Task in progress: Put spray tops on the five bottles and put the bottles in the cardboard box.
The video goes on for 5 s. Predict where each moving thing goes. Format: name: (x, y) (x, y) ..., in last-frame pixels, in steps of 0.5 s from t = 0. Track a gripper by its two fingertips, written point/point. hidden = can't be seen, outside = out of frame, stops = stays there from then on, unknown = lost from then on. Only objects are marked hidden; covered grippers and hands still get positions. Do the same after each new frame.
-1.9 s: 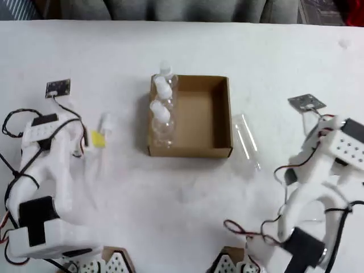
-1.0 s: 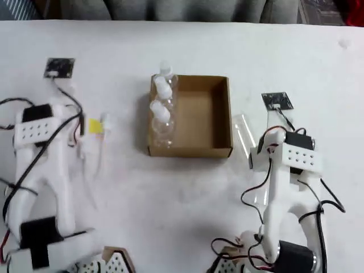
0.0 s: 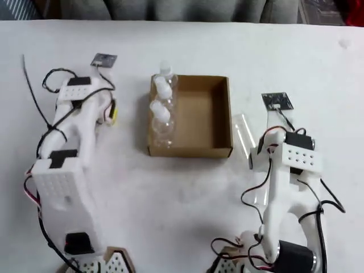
clear plastic bottle: (263, 184) (274, 169) hidden (202, 111) (153, 140) (137, 161) (130, 179) (126, 191) stops
white spray top with tube: (104, 139) (100, 135) hidden (51, 100) hidden hidden hidden (47, 115) (73, 129) (98, 143) (109, 152)
left gripper: (99, 119)/(113, 122) (97, 117)/(111, 119) (91, 114)/(106, 116) (47, 88)/(66, 86) (8, 75)/(13, 72) (3, 79)/(12, 72) (6, 88)/(23, 76) (20, 99)/(42, 86) (52, 114)/(73, 104) (83, 129)/(103, 122) (97, 138)/(117, 133)
right gripper: (254, 173)/(275, 176) (265, 160)/(287, 164) (268, 139)/(296, 139) (185, 119)/(212, 110) (132, 150)/(157, 127) (117, 172)/(138, 144) (111, 191)/(129, 161) (108, 203)/(124, 172) stops

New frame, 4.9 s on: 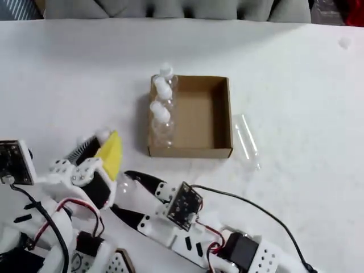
clear plastic bottle: (126, 191) (127, 194) (128, 196) (128, 194) (146, 168) (152, 154) (148, 142) (145, 134) (145, 126) (133, 137) (134, 136)
white spray top with tube: (109, 150) (113, 161) (115, 170) (121, 177) (141, 146) (152, 131) (148, 111) (143, 100) (146, 88) (131, 101) (135, 104)
left gripper: (96, 136)/(116, 130) (101, 146)/(121, 143) (105, 156)/(125, 159) (105, 163)/(167, 191) (80, 159)/(147, 181) (85, 150)/(109, 152) (84, 161)/(89, 163) (124, 183)/(127, 187) (129, 181)/(131, 185) (141, 175)/(146, 180) (146, 169)/(151, 174)
right gripper: (108, 203)/(124, 172) (109, 205)/(123, 173) (109, 209)/(123, 175) (113, 203)/(127, 170) (127, 172)/(149, 146) (135, 155)/(161, 132) (129, 135)/(158, 111) (125, 127)/(153, 103) (124, 118)/(155, 92) (113, 132)/(141, 104) (116, 133)/(145, 107)

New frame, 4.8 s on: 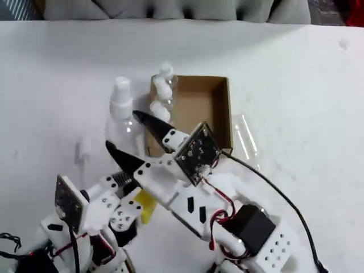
clear plastic bottle: (125, 143) (148, 125) (171, 106) (200, 94) (202, 90) (209, 89) (216, 89) (215, 89) (214, 88) (210, 88) (210, 88)
white spray top with tube: (122, 109) (154, 98) (185, 87) (213, 76) (211, 73) hidden hidden hidden (222, 70) (217, 71) (217, 71)
left gripper: (149, 171)/(155, 176) (141, 165)/(146, 170) (133, 160)/(138, 164) (105, 146)/(110, 148) (98, 148)/(103, 150) stops
right gripper: (106, 141)/(133, 111) (132, 120)/(163, 99) (157, 99)/(193, 87) (190, 86)/(220, 81) (192, 84)/(216, 79) (199, 83)/(222, 79) (206, 82)/(228, 79) (205, 81)/(227, 78) (203, 79)/(225, 76) (198, 83)/(221, 78) (198, 85)/(221, 79)

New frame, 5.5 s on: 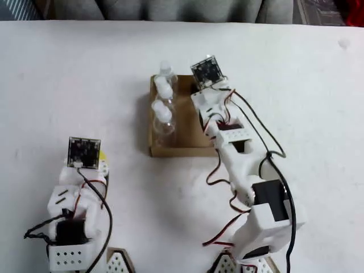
white spray top with tube: (207, 71) (212, 70) stops
right gripper: (193, 84)/(215, 78) (195, 82)/(217, 77) (195, 82)/(217, 77) (195, 82)/(217, 77) (194, 82)/(219, 77) (193, 86)/(221, 81) (194, 97)/(221, 91) (195, 101)/(222, 95) (196, 94)/(222, 89) (198, 84)/(222, 82) (204, 84)/(224, 82)

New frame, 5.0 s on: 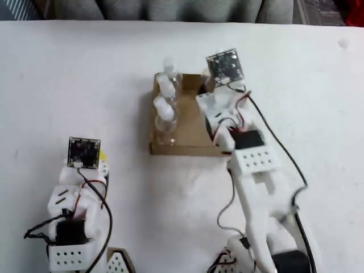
clear plastic bottle: hidden hidden (244, 144) (244, 144) (244, 144) (244, 144) (248, 145) (265, 154) (281, 168) (286, 178) (289, 181)
right gripper: (204, 84)/(224, 82) (229, 105)/(249, 105) (254, 127)/(275, 127) (256, 130)/(277, 131) (247, 134)/(269, 134) (239, 138)/(262, 137) (239, 142)/(262, 142) (258, 150)/(277, 156) (284, 168)/(294, 165) (301, 188)/(300, 165) (313, 180)/(316, 160)

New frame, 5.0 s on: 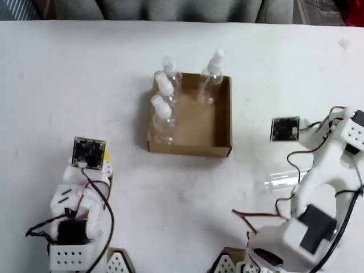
right gripper: (313, 180)/(316, 160) (314, 169)/(333, 180) (309, 175)/(331, 190) (305, 179)/(322, 198) (307, 176)/(327, 194) (309, 170)/(325, 189) (303, 165)/(317, 185) (295, 165)/(310, 183) (293, 162)/(309, 176) (291, 157)/(311, 160) (293, 154)/(314, 155)

